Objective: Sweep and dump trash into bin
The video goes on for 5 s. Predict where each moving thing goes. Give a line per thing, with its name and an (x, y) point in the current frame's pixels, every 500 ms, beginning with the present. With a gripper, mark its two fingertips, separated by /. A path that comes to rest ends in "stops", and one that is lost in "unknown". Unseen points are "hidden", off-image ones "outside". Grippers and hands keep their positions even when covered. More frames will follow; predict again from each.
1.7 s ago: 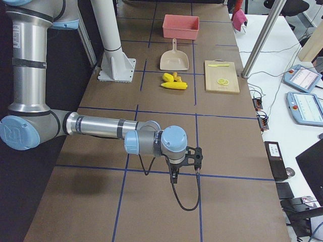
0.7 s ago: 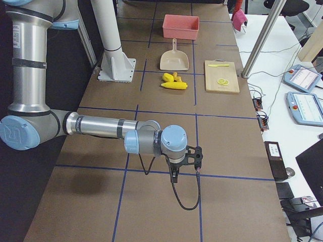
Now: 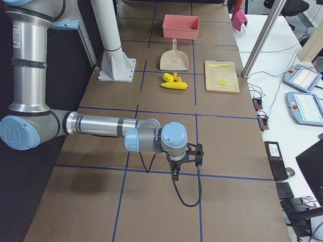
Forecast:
beige hand brush with black bristles: hidden hidden hidden (165, 134) (165, 134) (165, 134) (165, 133) (165, 133) (166, 132) (170, 118) (175, 104)
robot's left gripper: outside outside/(185, 1) (188, 1)/(184, 5) (187, 5)/(182, 9) (186, 8)/(181, 12) (186, 10)/(180, 13) (186, 10)/(181, 13) (186, 11)/(181, 14) (185, 14)/(179, 17) (187, 17)/(179, 19) (185, 24)/(175, 24)
robot's right gripper: (178, 156)/(177, 175) (180, 146)/(180, 164) (180, 129)/(179, 146) (175, 112)/(173, 127) (162, 118)/(159, 132) (157, 122)/(155, 135) (154, 125)/(151, 137) (153, 128)/(151, 134) (153, 127)/(152, 130) (155, 118)/(154, 122) (161, 101)/(161, 104)

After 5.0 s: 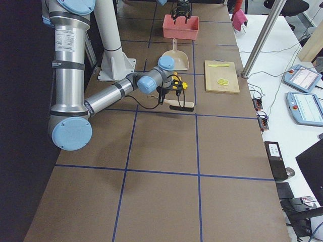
beige hand brush with black bristles: (175, 104) (175, 99) (175, 95) (176, 91) (176, 89) (174, 87) (171, 86) (168, 84) (166, 87) (166, 87) (166, 84)
robot's left gripper: (185, 24)/(175, 24) (183, 36)/(173, 36) (182, 41)/(172, 40) (178, 46)/(168, 44) (178, 48)/(168, 47) (175, 49)/(171, 48) (176, 48)/(172, 47) (177, 47)/(173, 47) (176, 48)/(172, 48) stops
robot's right gripper: (161, 100)/(161, 104) (164, 88)/(163, 91) (163, 87)/(162, 90) (163, 86)/(162, 89) (163, 85)/(162, 88) (163, 84)/(163, 87) (161, 82)/(160, 85) (157, 80)/(156, 83) (155, 83)/(154, 86) stops

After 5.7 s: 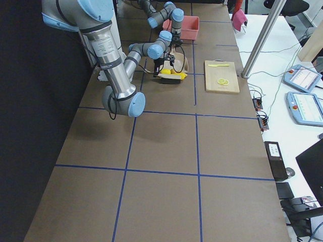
beige hand brush with black bristles: (165, 77) (166, 72) (168, 67) (172, 66) (178, 68) (186, 69) (192, 71) (192, 81) (192, 91) (186, 100) (182, 106)
beige dustpan: (174, 62) (175, 62) (175, 62) (176, 62) (177, 58) (181, 49) (184, 38) (185, 21) (187, 4) (185, 2) (185, 2)
yellow corn cob: (174, 75) (174, 70) (175, 66) (176, 64) (178, 60) (182, 50) (185, 39) (186, 22) (187, 6) (185, 4) (185, 12)
yellow lumpy toy vegetable: (166, 72) (168, 67) (169, 62) (171, 60) (172, 60) hidden hidden hidden (178, 4) stops
orange-brown ginger piece: (175, 71) (177, 66) (179, 61) (181, 59) (182, 59) hidden hidden hidden (185, 1) hidden hidden
robot's left gripper: (174, 50)/(171, 50) (175, 50)/(171, 50) (176, 51)/(172, 50) (176, 51)/(172, 51) (176, 52)/(172, 52) (177, 48)/(173, 48) (180, 28)/(177, 29) (179, 8)/(176, 9) outside outside outside
robot's right gripper: (154, 75)/(154, 77) (155, 71)/(155, 73) (158, 64)/(158, 66) (161, 62)/(161, 65) (164, 64)/(164, 66) (171, 63)/(171, 66) (181, 66)/(180, 69) (184, 76)/(183, 79) (177, 89)/(177, 92) (170, 99)/(170, 102) (167, 104)/(166, 108)

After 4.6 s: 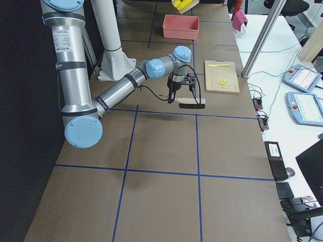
beige hand brush with black bristles: (185, 102) (181, 107) (178, 113) (175, 118) (172, 124) (170, 127) (168, 131) (166, 134) (165, 133) stops
beige dustpan: (185, 2) (185, 2) (184, 2) (183, 2) (183, 3) (184, 4) (185, 4) (185, 5) (186, 5) (186, 8) (184, 16)
yellow corn cob: (185, 4) (185, 14) (185, 24) (185, 28) stops
yellow lumpy toy vegetable: (177, 3) (177, 5) (177, 8) (174, 15) (170, 24) stops
robot's left gripper: outside outside outside outside outside outside outside outside outside outside (181, 5)/(177, 6)
robot's right gripper: (170, 99)/(170, 103) (166, 106)/(165, 109) (162, 110)/(162, 113) (160, 113)/(160, 117) (157, 120)/(157, 124) (157, 128)/(157, 132) (155, 129)/(154, 133) (153, 130)/(152, 133) (154, 125)/(152, 136) (160, 123)/(158, 136) (170, 121)/(167, 135)

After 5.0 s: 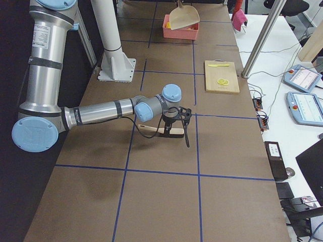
beige dustpan: (184, 16) (180, 34) (176, 51) (176, 54) (176, 56) stops
robot's left gripper: (181, 5)/(177, 6) (180, 29)/(177, 29) (178, 41)/(175, 41) (178, 46)/(175, 45) (178, 47)/(174, 46) (178, 48)/(171, 47) (182, 43)/(171, 43) (187, 26)/(177, 28) (197, 5)/(190, 9) outside outside
robot's right gripper: (170, 121)/(167, 135) (176, 117)/(173, 131) (178, 117)/(175, 130) (178, 117)/(175, 131) (178, 117)/(175, 131) (177, 118)/(175, 132) (178, 117)/(175, 131) (179, 116)/(176, 130) (181, 116)/(179, 131) (181, 133)/(181, 149) (177, 145)/(179, 162)

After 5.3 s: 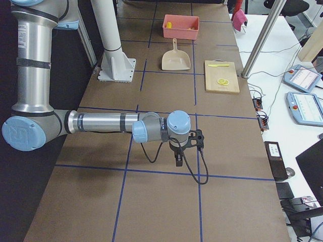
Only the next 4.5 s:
robot's right gripper: (177, 145)/(179, 162) (178, 144)/(180, 161) (180, 142)/(181, 159) (181, 142)/(182, 159) (182, 141)/(183, 158) (182, 141)/(183, 158) (180, 146)/(180, 164) (179, 153)/(178, 171) stops

